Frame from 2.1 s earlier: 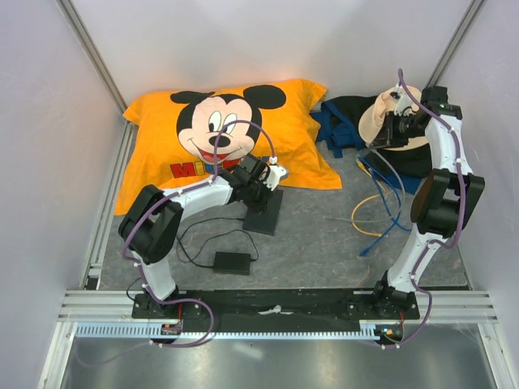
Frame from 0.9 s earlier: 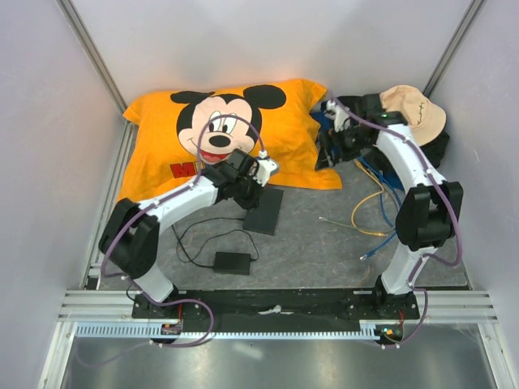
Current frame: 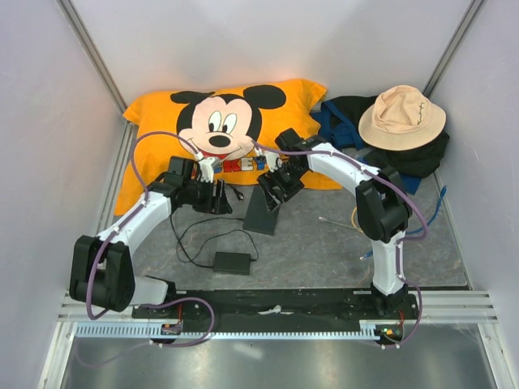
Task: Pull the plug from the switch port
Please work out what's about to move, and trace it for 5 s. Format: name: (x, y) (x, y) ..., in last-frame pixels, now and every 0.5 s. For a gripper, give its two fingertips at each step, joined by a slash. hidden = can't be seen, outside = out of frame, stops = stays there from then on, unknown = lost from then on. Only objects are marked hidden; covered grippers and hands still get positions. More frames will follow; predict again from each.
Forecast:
black network switch: (263, 211) (263, 211) (271, 214) (274, 216) (272, 217) (275, 219) (285, 224) (285, 220) (284, 210) (281, 207) (280, 207)
robot's left gripper: (218, 208)/(231, 210) (237, 214)/(247, 212) (261, 230)/(270, 231) (246, 216)/(257, 216) (246, 187)/(255, 186) (256, 202)/(265, 204) (258, 211)/(268, 214) (256, 210)/(266, 213) (266, 232)/(276, 236) (266, 224)/(269, 226) (274, 209)/(274, 209)
robot's right gripper: (270, 211)/(284, 201) (266, 212)/(280, 204) (267, 197)/(281, 192) (280, 193)/(294, 187) (296, 241)/(309, 235) (280, 224)/(292, 223) (291, 202)/(305, 200) (301, 243)/(317, 246) (284, 192)/(298, 195) (309, 174)/(324, 177) (310, 212)/(318, 216)

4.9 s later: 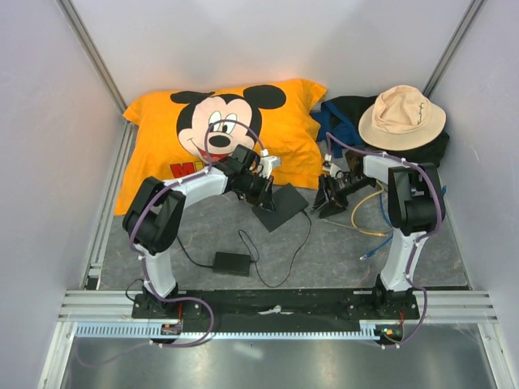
robot's left gripper: (275, 210)/(275, 210) (277, 209)/(277, 209) (274, 205)/(281, 210) (261, 194)/(272, 203) (257, 184)/(266, 193) (261, 187)/(265, 191) (264, 189)/(267, 192) stops
robot's right gripper: (311, 212)/(319, 216) (308, 215)/(315, 220) (307, 215)/(312, 220) (306, 214)/(312, 220) (303, 210)/(309, 217) (299, 208)/(305, 214) (296, 209)/(300, 214) (294, 210)/(297, 214) (294, 213)/(294, 213) stops

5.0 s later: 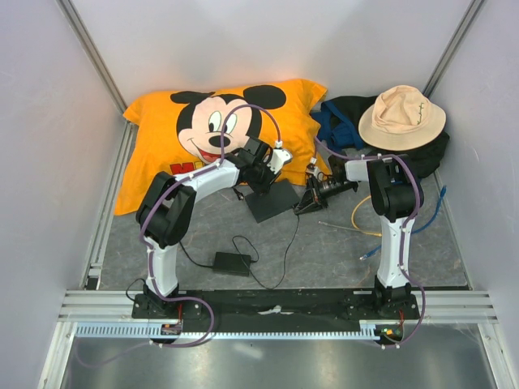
black network switch: (272, 201) (276, 203) (281, 206) (283, 207) stops
robot's left gripper: (265, 189)/(268, 193) (269, 191)/(272, 194) (273, 193)/(276, 197) (276, 195)/(278, 198) (280, 195)/(280, 196) (273, 196)/(275, 200) (223, 151)/(239, 163) (218, 146)/(235, 159) (192, 134)/(214, 144) (170, 127)/(197, 132) (163, 131)/(190, 135)
robot's right gripper: (297, 214)/(297, 214) (302, 220)/(302, 220) (307, 223)/(307, 223) (310, 224)/(310, 224) (310, 234)/(310, 234) (316, 207)/(316, 207) (339, 178)/(339, 178) (385, 172)/(405, 172) (282, 198)/(292, 174) (243, 278)/(241, 250) (229, 277)/(233, 250)

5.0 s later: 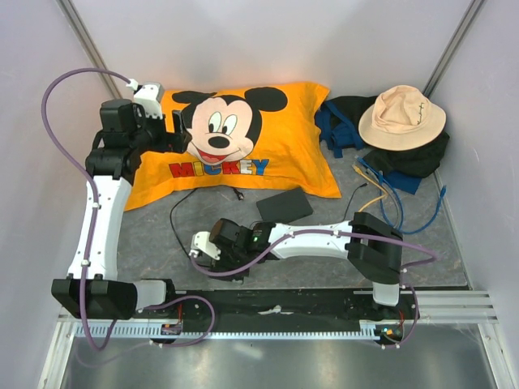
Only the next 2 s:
black power adapter with cord: (232, 263) (232, 263) (266, 173) hidden (397, 203)
robot's left gripper: (163, 131)/(190, 135) (160, 137)/(187, 139) (164, 138)/(190, 140) (172, 140)/(196, 142) (173, 144)/(197, 147)
robot's right gripper: (229, 277)/(233, 250) (232, 271)/(236, 253) (253, 206)/(260, 187) (395, 129)/(418, 120) (388, 200)/(405, 197)

